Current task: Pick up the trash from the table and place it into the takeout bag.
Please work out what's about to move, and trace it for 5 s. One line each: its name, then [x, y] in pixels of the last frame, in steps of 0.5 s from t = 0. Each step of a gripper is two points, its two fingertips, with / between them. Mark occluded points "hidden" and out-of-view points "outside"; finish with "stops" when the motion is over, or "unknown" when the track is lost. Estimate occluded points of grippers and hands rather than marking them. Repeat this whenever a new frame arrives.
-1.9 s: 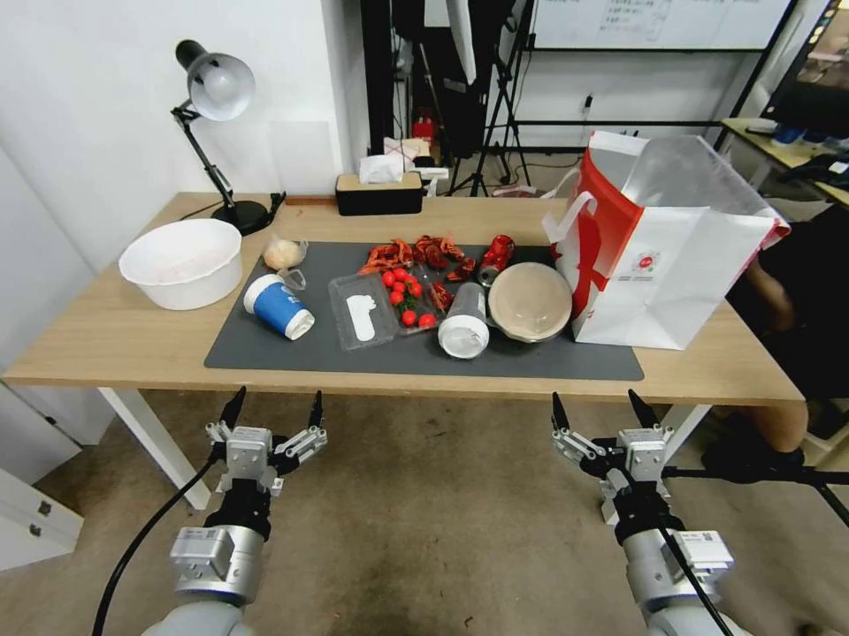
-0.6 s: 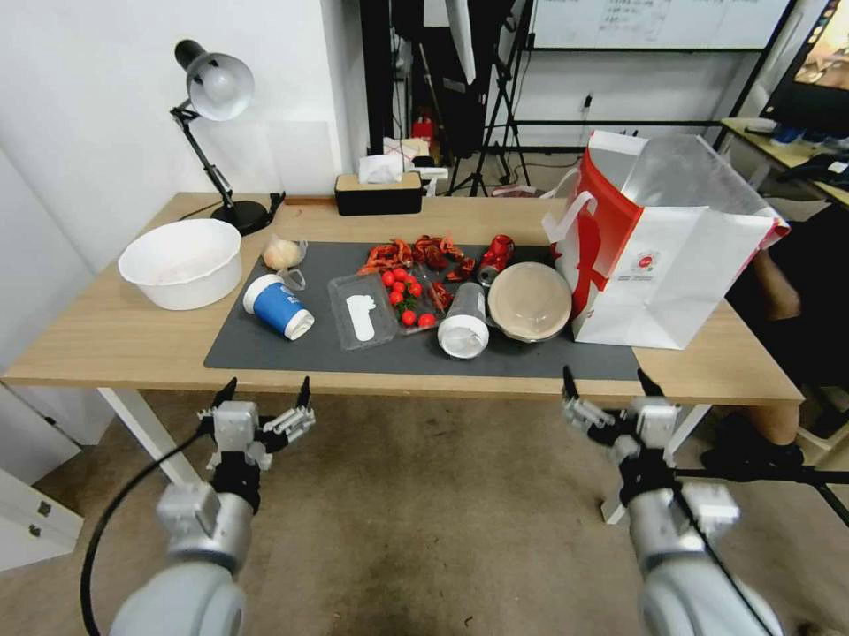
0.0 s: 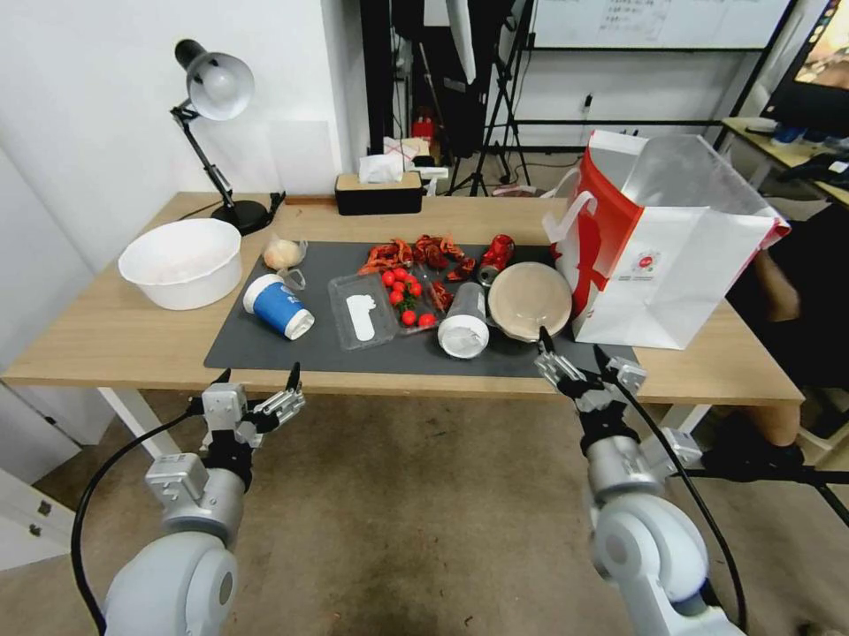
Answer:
beige disposable bowl: [529, 302] [529, 302] [530, 301] [532, 300] [542, 277] [545, 208] [712, 107] [751, 116] hidden hidden hidden
robot's right gripper: [592, 345]/[541, 326] [545, 354]/[512, 325] [535, 346]/[515, 325] [527, 343]/[524, 340] [537, 324]/[537, 324] [537, 274]/[537, 274] [687, 179]/[686, 179] [741, 183]/[741, 183] [736, 192]/[721, 183] [741, 171]/[703, 140] [667, 220]/[608, 213]

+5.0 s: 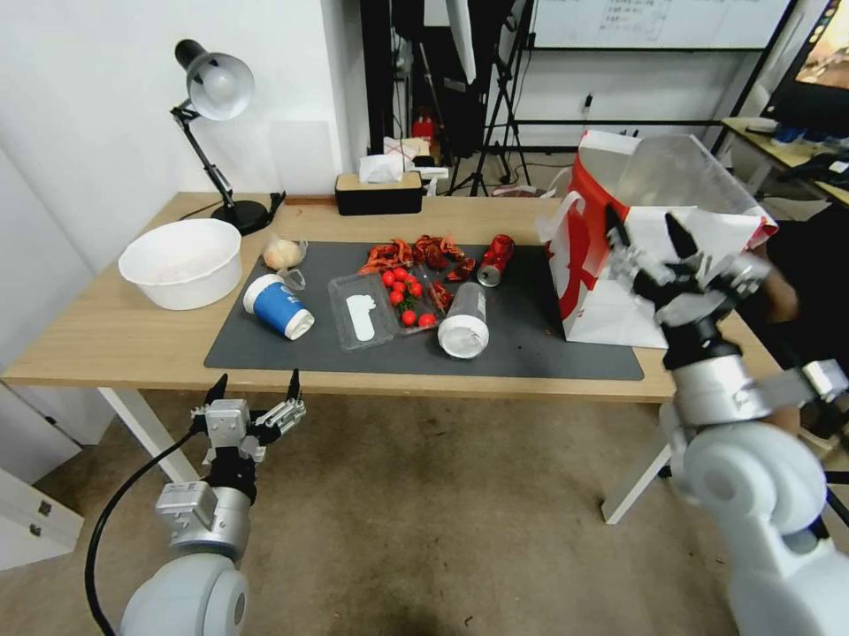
clear plastic cup with white lid: [464, 322] [464, 322] [464, 322] [464, 322] [464, 322] [464, 322] [465, 321] [470, 318] [498, 292] [609, 186] [675, 123]
robot's right gripper: [667, 220]/[608, 213] [641, 289]/[573, 289] [614, 366]/[548, 363] [588, 376]/[525, 371] [525, 338]/[464, 331] [496, 332]/[439, 324] [496, 332]/[440, 323] [489, 331]/[445, 323] [495, 312]/[456, 304] [600, 171]/[558, 160] [699, 161]/[657, 141]

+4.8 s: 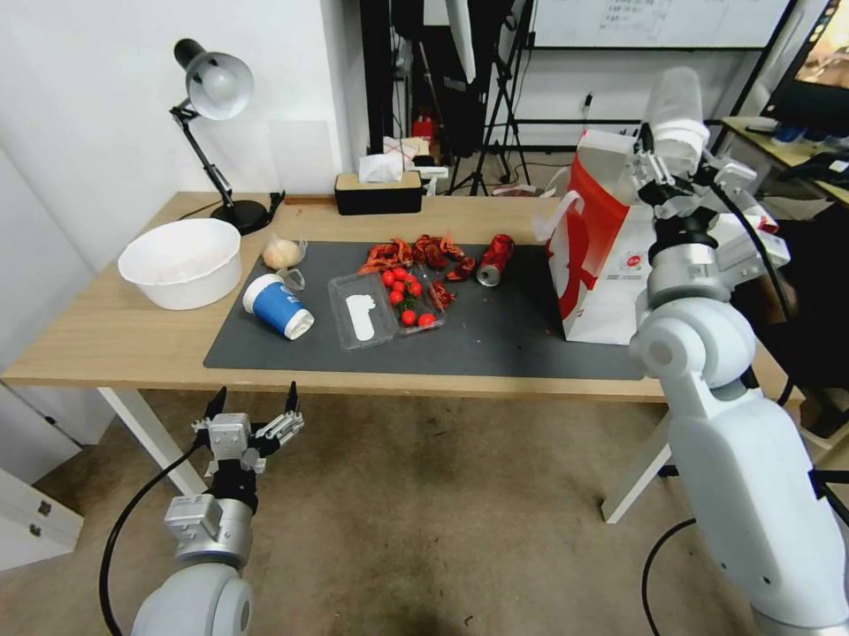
robot's left gripper: [228, 390]/[294, 384] [222, 391]/[290, 385] [222, 388]/[290, 382] [222, 385]/[290, 380] [223, 381]/[290, 377] [223, 378]/[290, 375] [226, 376]/[292, 374] [222, 375]/[290, 373] [221, 374]/[288, 372] [223, 378]/[289, 377] [224, 383]/[289, 381]
robot's right gripper: [692, 143]/[649, 123] [698, 175]/[655, 154] [709, 182]/[649, 151] [687, 148]/[627, 124] [622, 252]/[554, 252] [604, 361]/[535, 366] [601, 406]/[534, 409] [595, 431]/[531, 433] [590, 403]/[528, 401] [552, 296]/[500, 284] [532, 268]/[482, 254]

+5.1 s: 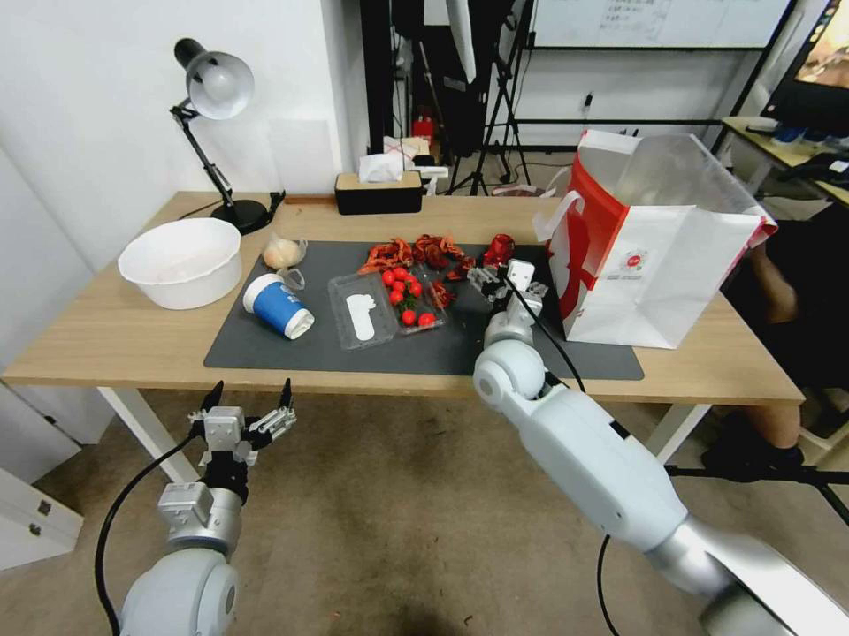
red soda can: [495, 261] [495, 261] [497, 258] [502, 257] [505, 255] [490, 234] [471, 174] [570, 134] [671, 121] [661, 175] hidden
robot's right gripper: [531, 267]/[482, 254] [527, 274]/[479, 261] [531, 274]/[484, 262] [527, 269]/[485, 259] [519, 268]/[496, 263] [506, 254]/[483, 249] [483, 217]/[459, 213] [498, 160]/[472, 155] [699, 129]/[664, 120] [713, 164]/[662, 149] [692, 123]/[629, 105]

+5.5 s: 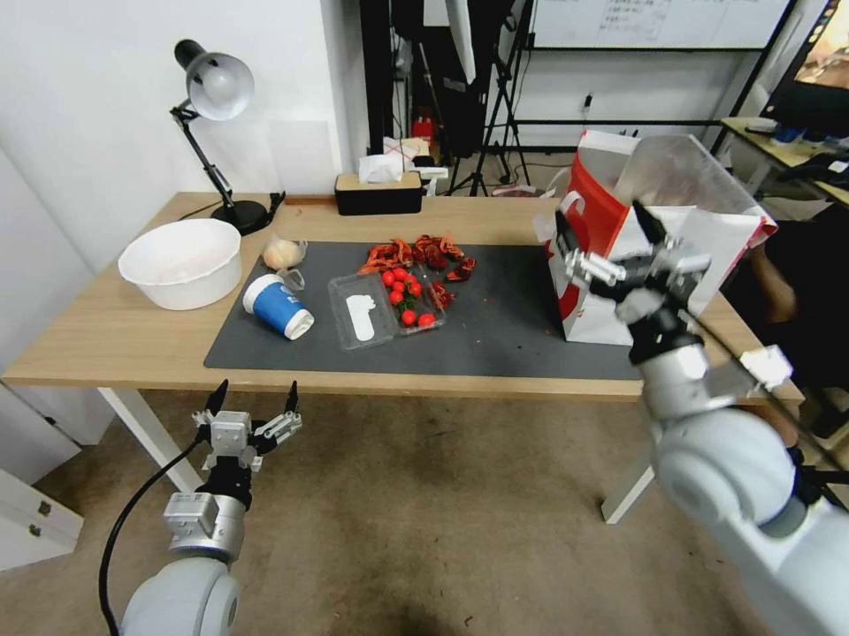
blue paper cup: [277, 306] [277, 306] [277, 306] [277, 306] [277, 306] [277, 306] [277, 304] [275, 301] [267, 295] [304, 264] [377, 218]
robot's left gripper: [230, 383]/[296, 384] [231, 384]/[296, 386] [233, 386]/[297, 389] [230, 386]/[294, 389] [244, 361]/[307, 362] [257, 330]/[310, 316] [264, 321]/[311, 300] [252, 315]/[301, 298] [262, 312]/[288, 304] [307, 281]/[309, 280] [380, 226]/[381, 226]
robot's right gripper: [637, 195]/[562, 205] [641, 323]/[562, 325] [630, 400]/[558, 395] [625, 410]/[556, 403] [625, 406]/[557, 399] [624, 398]/[556, 391] stops

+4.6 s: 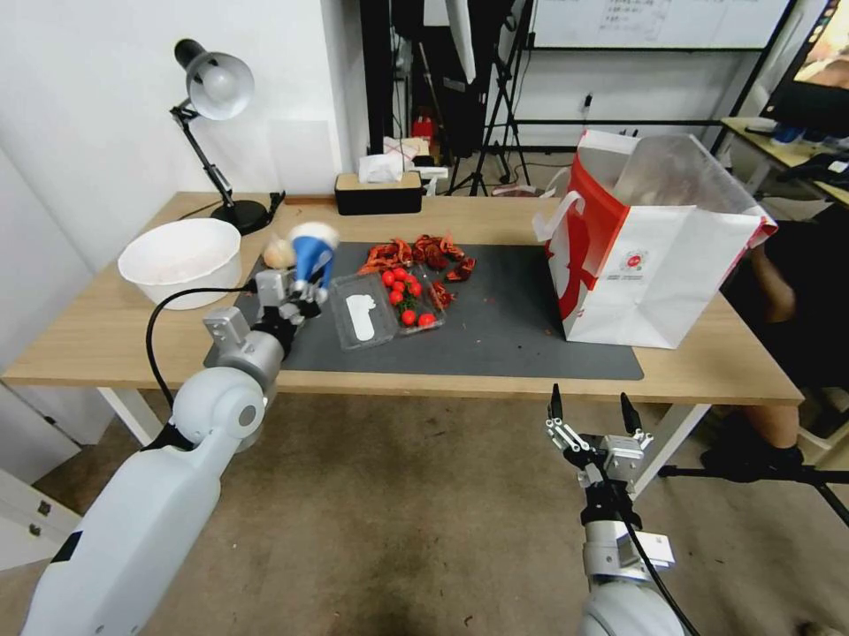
blue paper cup: [313, 257] [393, 208] [499, 169] [596, 129] [662, 115] [676, 136] [674, 155] hidden hidden hidden hidden
robot's left gripper: [323, 267]/[325, 267] [388, 223]/[390, 224] [506, 183]/[508, 184] [599, 149]/[601, 150] [654, 134]/[657, 135] [667, 148]/[681, 154] [645, 138]/[692, 159] [608, 122]/[667, 147] [495, 132]/[547, 151] [403, 182]/[450, 197] [335, 222]/[384, 238]
robot's right gripper: [621, 395]/[556, 387] [624, 397]/[559, 388] [631, 398]/[565, 388] [632, 402]/[565, 391] [633, 403]/[565, 391] [637, 401]/[569, 389] [639, 399]/[570, 387] [640, 400]/[571, 387] [637, 398]/[568, 386] [630, 400]/[562, 389] [627, 401]/[559, 390]

